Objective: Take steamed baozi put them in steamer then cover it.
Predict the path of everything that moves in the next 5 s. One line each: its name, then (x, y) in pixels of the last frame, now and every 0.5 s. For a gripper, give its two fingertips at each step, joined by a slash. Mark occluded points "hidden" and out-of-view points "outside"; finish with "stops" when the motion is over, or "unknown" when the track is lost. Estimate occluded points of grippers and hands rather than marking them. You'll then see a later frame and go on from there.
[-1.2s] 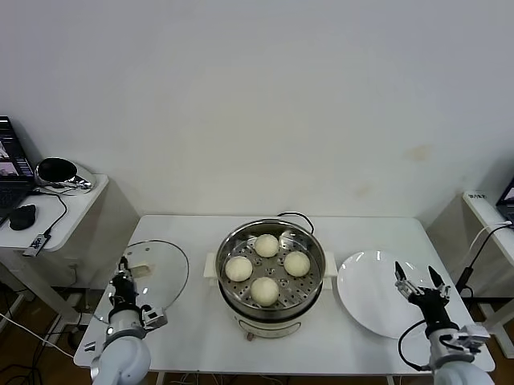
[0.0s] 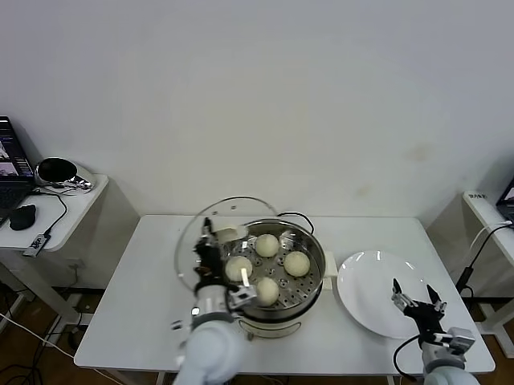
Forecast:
glass lid with cream handle: (228, 246) (260, 250) (273, 257) (271, 260) stops
robot's left gripper: (203, 217)/(205, 219) (255, 218)/(256, 220) (265, 225)/(266, 228) (263, 228)/(263, 230) (262, 231)/(262, 233) (262, 232)/(262, 235) (263, 231)/(264, 241) (261, 227)/(268, 252) (219, 219)/(239, 243) (153, 247)/(190, 258) (146, 301)/(180, 303)
robot's right gripper: (427, 284)/(396, 277) (430, 285)/(399, 277) (427, 285)/(397, 278) (426, 286)/(395, 278) (425, 286)/(394, 279) (425, 286)/(394, 279) (424, 287)/(394, 280) (425, 288)/(394, 281) (420, 286)/(389, 280) (403, 291)/(371, 288) (390, 301)/(359, 302)

